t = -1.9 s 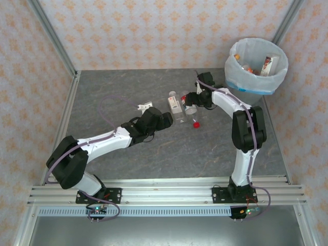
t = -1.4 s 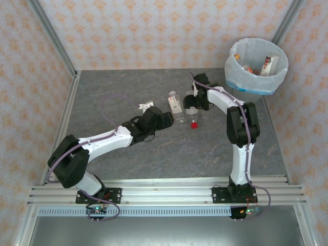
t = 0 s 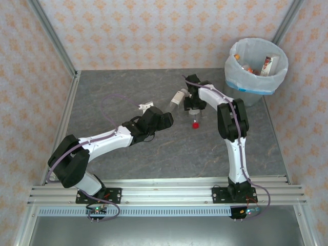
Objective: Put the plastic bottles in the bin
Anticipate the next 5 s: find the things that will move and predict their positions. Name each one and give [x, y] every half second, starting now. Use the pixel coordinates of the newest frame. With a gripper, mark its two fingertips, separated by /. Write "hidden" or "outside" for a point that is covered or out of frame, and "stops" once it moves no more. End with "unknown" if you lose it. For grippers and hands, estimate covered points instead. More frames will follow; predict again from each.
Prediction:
red-capped bottle with red label: [194, 108] [198, 103] [202, 98] [206, 93] [221, 81] [236, 70] [254, 58] [270, 48] [267, 47] [261, 50] [267, 57]
robot's left gripper: [152, 122]/[169, 117] [152, 122]/[169, 117] [152, 123]/[169, 118] [158, 121]/[174, 117] [167, 117]/[183, 116] [179, 116]/[196, 119] [179, 118]/[196, 122] stops
robot's right gripper: [189, 109]/[198, 108] [194, 110]/[202, 109] [197, 104]/[205, 104] [201, 90]/[210, 90] [209, 74]/[219, 75] [227, 64]/[237, 66] [250, 52]/[259, 56] [268, 42]/[278, 46] [262, 43]/[273, 46] [254, 48]/[268, 49] [249, 47]/[271, 49]

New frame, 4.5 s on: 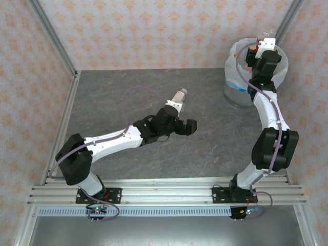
red-capped bottle with red label: [261, 50] [267, 57] [272, 64] [274, 67] stops
white-capped bottle with white label: [176, 101] [176, 101] [176, 101] [176, 101] [176, 101] [176, 101] [176, 101] [178, 102] [183, 95] [189, 89] [198, 78]
robot's left gripper: [178, 119]/[195, 123] [178, 119]/[195, 123] [173, 118]/[191, 120] [157, 118]/[176, 116] [143, 119]/[160, 114] [134, 123]/[151, 116] [130, 124]/[148, 117] [130, 125]/[147, 117] [131, 126]/[148, 118] [137, 125]/[154, 118] [148, 120]/[164, 114]
robot's right gripper: [254, 48]/[268, 49] [249, 47]/[271, 50] [241, 50]/[263, 52] [212, 70]/[230, 75] [191, 88]/[207, 94] [175, 92]/[191, 97] [171, 99]/[186, 103] [176, 102]/[183, 104] [180, 101]/[187, 103] [186, 92]/[193, 93] [192, 83]/[199, 84]

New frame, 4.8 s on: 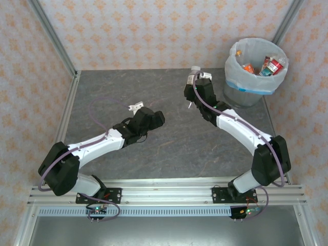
white-capped bottle with white label: [192, 85] [206, 69] [219, 53] [241, 44] [255, 42] [259, 47] [259, 55] [259, 62] [259, 65] stops
robot's left gripper: [144, 122]/[160, 116] [157, 118]/[173, 115] [168, 116]/[184, 114] [168, 116]/[184, 115] [168, 116]/[184, 114] [167, 116]/[183, 114] [156, 114]/[173, 111] [105, 106]/[125, 101] [83, 126]/[102, 120] [93, 116]/[112, 112] [94, 117]/[112, 113]
robot's right gripper: [189, 87]/[196, 88] [202, 75]/[209, 77] [215, 53]/[222, 55] [226, 35]/[235, 36] [251, 40]/[258, 44] [253, 41]/[265, 49] [251, 46]/[268, 57] [243, 70]/[260, 80] [233, 110]/[248, 119] [229, 114]/[244, 122] [220, 117]/[236, 120]

